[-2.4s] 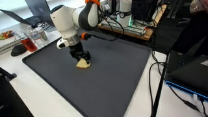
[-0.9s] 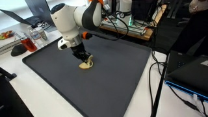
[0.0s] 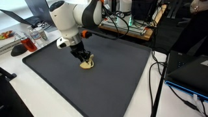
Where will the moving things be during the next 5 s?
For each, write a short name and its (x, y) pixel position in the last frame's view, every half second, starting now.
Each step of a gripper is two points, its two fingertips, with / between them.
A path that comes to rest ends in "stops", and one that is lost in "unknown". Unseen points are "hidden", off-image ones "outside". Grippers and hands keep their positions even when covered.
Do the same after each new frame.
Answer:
gripper: (83, 61)/(87, 62) (78, 57)/(88, 59) (77, 55)/(86, 57) (75, 53)/(84, 56) (80, 52)/(91, 56) (82, 48)/(93, 55) (82, 51)/(94, 59) (89, 54)/(100, 62) (91, 55)/(102, 64) (90, 57)/(100, 66) (90, 60)/(100, 69)

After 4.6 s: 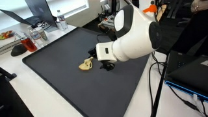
gripper: (90, 57)/(100, 67) (90, 60)/(100, 70) (92, 58)/(102, 67) (95, 51)/(105, 60) (93, 47)/(104, 54) (93, 45)/(104, 49) (95, 43)/(105, 45) (94, 43)/(104, 44) (88, 41)/(98, 42) (87, 43)/(95, 43) (81, 42)/(88, 42)

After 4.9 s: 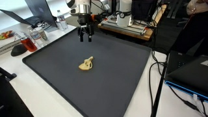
gripper: (83, 42)/(91, 42) (75, 42)/(81, 43) (72, 44)/(78, 44) (70, 47)/(76, 49) (70, 50)/(78, 53) (70, 51)/(80, 55) (70, 53)/(82, 57) (73, 57)/(87, 59) (77, 60)/(92, 59) (85, 64)/(97, 58) (94, 64)/(101, 56)

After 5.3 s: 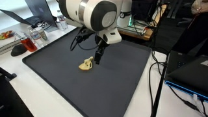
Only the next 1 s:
gripper: (98, 63)/(102, 54) (106, 58)/(106, 48) (112, 51)/(111, 42)

